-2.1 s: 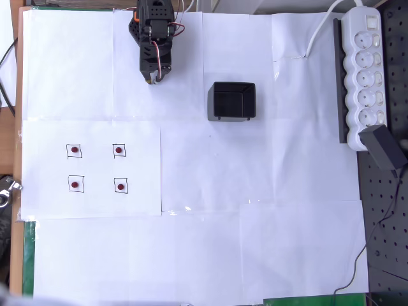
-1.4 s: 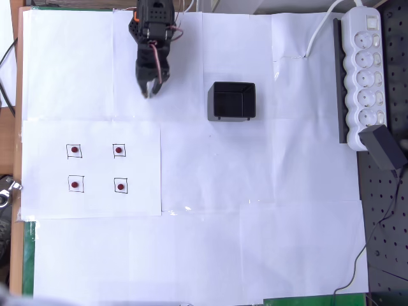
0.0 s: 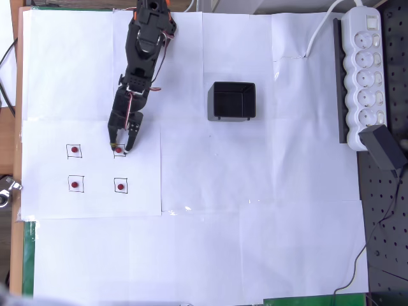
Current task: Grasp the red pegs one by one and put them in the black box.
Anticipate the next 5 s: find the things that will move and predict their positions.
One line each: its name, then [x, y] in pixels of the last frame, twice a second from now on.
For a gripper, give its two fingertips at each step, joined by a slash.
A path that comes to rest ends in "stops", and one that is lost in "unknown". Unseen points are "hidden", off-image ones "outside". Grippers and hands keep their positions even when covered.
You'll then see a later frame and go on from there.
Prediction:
red peg: [119, 150] [120, 145] hidden hidden hidden [223, 99] stops
red peg: [120, 187] [120, 187] [120, 187] [120, 187] [120, 187] [120, 187] [120, 187] [120, 187] [121, 187] [121, 185] [129, 171]
black robot gripper: [113, 150]/[125, 153] [115, 145]/[124, 147] [171, 123]/[177, 122] [217, 108]/[222, 104] [167, 137]/[179, 137] [117, 166]/[137, 170] [115, 177]/[135, 182] [117, 185]/[137, 189] [115, 190]/[134, 194] [117, 186]/[131, 190] [125, 171]/[134, 172]

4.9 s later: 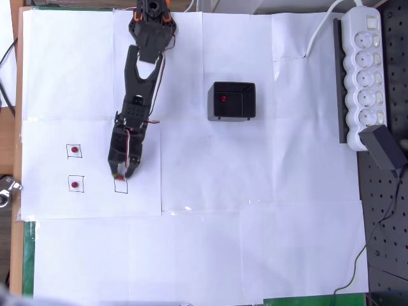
red peg: [120, 177] [163, 144] [205, 111] [222, 98] [222, 98] [222, 98] [222, 98] [222, 98] [222, 98] hidden hidden
black robot gripper: [115, 177]/[124, 178] [163, 148]/[171, 145] [210, 119]/[218, 111] [148, 117]/[163, 116] [82, 128]/[97, 135] [76, 133]/[89, 142] [73, 140]/[86, 150] [68, 147]/[82, 157] [71, 149]/[80, 154] [120, 136]/[126, 138] [180, 120]/[184, 117]

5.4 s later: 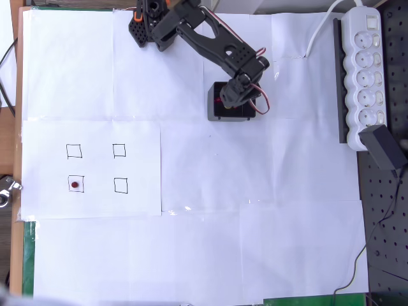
red peg: [75, 185] [75, 185] [75, 185] [75, 185] [75, 185] [75, 185] [75, 185] [76, 185] [77, 185] [87, 171] hidden
black robot gripper: [228, 106]/[231, 101] [229, 108]/[237, 98] [145, 127]/[166, 123] [99, 147]/[120, 151] [83, 163]/[102, 171] [75, 174]/[95, 183] [69, 181]/[89, 190] [70, 184]/[86, 191] [73, 185]/[83, 190] [83, 170]/[91, 173] [184, 116]/[190, 115]

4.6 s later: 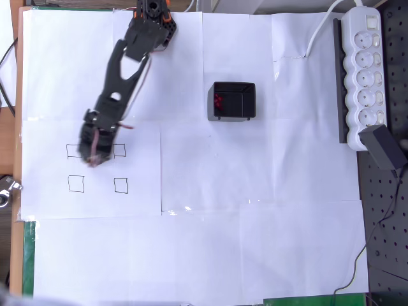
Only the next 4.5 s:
red peg: [92, 164] hidden hidden [222, 105] stops
black robot gripper: [89, 163]/[96, 166] [208, 105]/[213, 103] [222, 104]/[226, 99] [228, 107]/[234, 98] [178, 112]/[193, 110] [149, 89]/[154, 89] [149, 86]/[154, 86] stops

